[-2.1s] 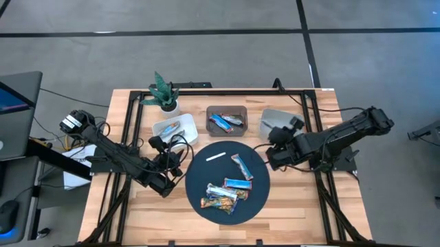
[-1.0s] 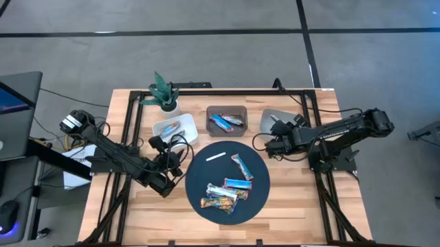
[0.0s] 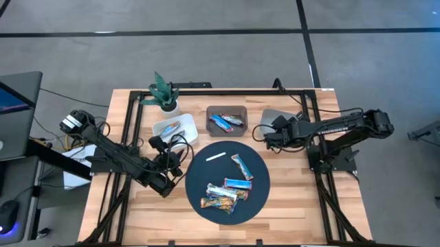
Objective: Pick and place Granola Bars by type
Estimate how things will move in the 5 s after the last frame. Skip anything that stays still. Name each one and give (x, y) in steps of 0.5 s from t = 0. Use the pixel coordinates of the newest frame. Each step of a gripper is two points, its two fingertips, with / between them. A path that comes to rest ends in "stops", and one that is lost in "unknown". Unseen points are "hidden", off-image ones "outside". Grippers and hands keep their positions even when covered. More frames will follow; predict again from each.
robot's left gripper: (178, 140)/(183, 149) (185, 148)/(189, 157) (202, 181)/(199, 192) (209, 190)/(206, 201) (217, 198)/(213, 208) (216, 201)/(212, 211) (217, 196)/(214, 206) (216, 192)/(214, 202) stops
robot's right gripper: (283, 125)/(288, 121) (268, 130)/(274, 123) (257, 146)/(261, 139) stops

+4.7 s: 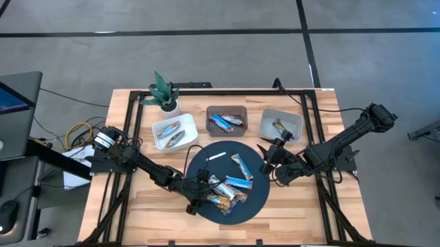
white and orange granola bar: (217, 199) (217, 198) (218, 194) (201, 162) (182, 134) (172, 126) (170, 130) stops
robot's left gripper: (215, 192)/(212, 202) (214, 194)/(212, 201) (214, 191)/(212, 198) (202, 156)/(203, 161) (170, 128)/(173, 133) (167, 126)/(170, 131) (166, 120)/(172, 128) (181, 132)/(186, 141) (171, 140)/(178, 149) stops
robot's right gripper: (258, 144)/(261, 138) (258, 144)/(261, 138) (258, 144)/(261, 138) (258, 144)/(261, 138) (258, 144)/(261, 138) (256, 142)/(259, 137) (255, 141)/(258, 136) (248, 154)/(250, 148) (240, 165)/(241, 159) (238, 184)/(237, 178) (238, 188)/(237, 177)

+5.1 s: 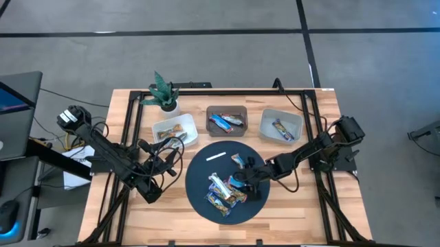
bright blue granola bar with red ends: (240, 183) (243, 182) (238, 179) (233, 174) (229, 152) (225, 130) (222, 124) (220, 129) stops
robot's left gripper: (171, 139)/(178, 147) (171, 139)/(178, 147) (171, 139)/(178, 147) (171, 139)/(178, 147) (171, 139)/(178, 147) (171, 139)/(178, 147) (171, 139)/(178, 147) (177, 146)/(182, 155) (190, 160)/(192, 171) (213, 168)/(212, 178) (215, 175)/(211, 185)
robot's right gripper: (239, 188)/(238, 177) (243, 187)/(242, 176) (242, 184)/(242, 181) (230, 171)/(230, 168) (226, 133)/(226, 130) (225, 123)/(225, 121) (223, 124)/(224, 115) (233, 139)/(233, 130) (248, 163)/(248, 155) (251, 152)/(253, 146) (255, 146)/(258, 141)

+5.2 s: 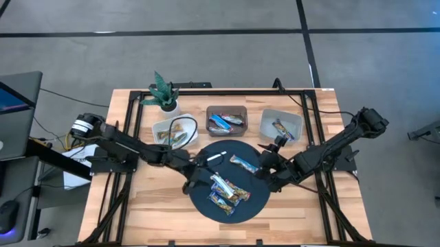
white granola bar: (222, 185) (222, 185) (222, 185) (222, 185) (222, 183) (221, 180) (220, 173) (213, 164) (196, 150) (178, 136) (175, 132)
robot's left gripper: (217, 175)/(212, 185) (228, 179)/(222, 188) (227, 180)/(222, 189) (225, 181)/(220, 188) (224, 181)/(221, 187) (224, 179)/(221, 183) (222, 173)/(221, 176) (213, 159)/(212, 162) (192, 144)/(192, 147) (171, 131)/(172, 133) (170, 128)/(173, 132)

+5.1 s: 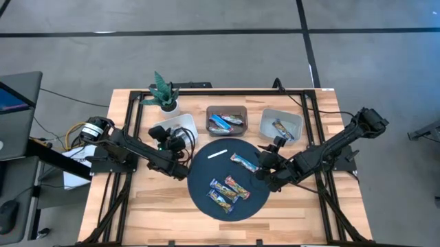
red granola bar: (237, 187) (237, 187) (237, 187) (237, 187) (237, 187) (237, 187) (236, 188) (231, 176) (225, 146) (221, 122) (221, 125)
robot's left gripper: (170, 128)/(173, 132) (173, 128)/(177, 135) (178, 145)/(183, 151) (179, 143)/(183, 149) (179, 138)/(183, 144) stops
robot's right gripper: (255, 152)/(258, 146) (250, 158)/(252, 152) (235, 181)/(236, 175) (234, 186)/(235, 176) (234, 190)/(235, 179) (236, 190)/(237, 180) (235, 188)/(235, 185) (226, 181)/(226, 179) (223, 135)/(223, 133) (224, 120)/(224, 118) (224, 123)/(225, 114)

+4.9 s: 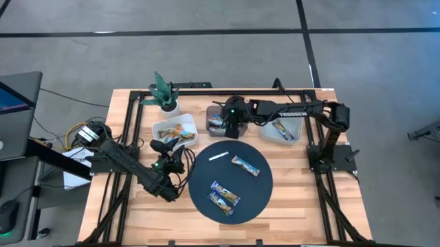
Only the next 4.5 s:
robot's left gripper: (178, 138)/(183, 144) (179, 139)/(183, 145) (182, 139)/(187, 144) (183, 138)/(187, 144) (185, 140)/(189, 146) (199, 153)/(200, 160) (218, 184)/(214, 192) (211, 180)/(207, 188) (207, 174)/(204, 181) (205, 171)/(203, 178)
robot's right gripper: (224, 122)/(225, 114) (233, 144)/(233, 135) (244, 163)/(244, 155) (246, 165)/(247, 159) (245, 166)/(246, 160) (247, 167)/(248, 160) (246, 168)/(247, 162) (234, 195)/(232, 188) (228, 199)/(225, 188) (228, 199)/(226, 188)

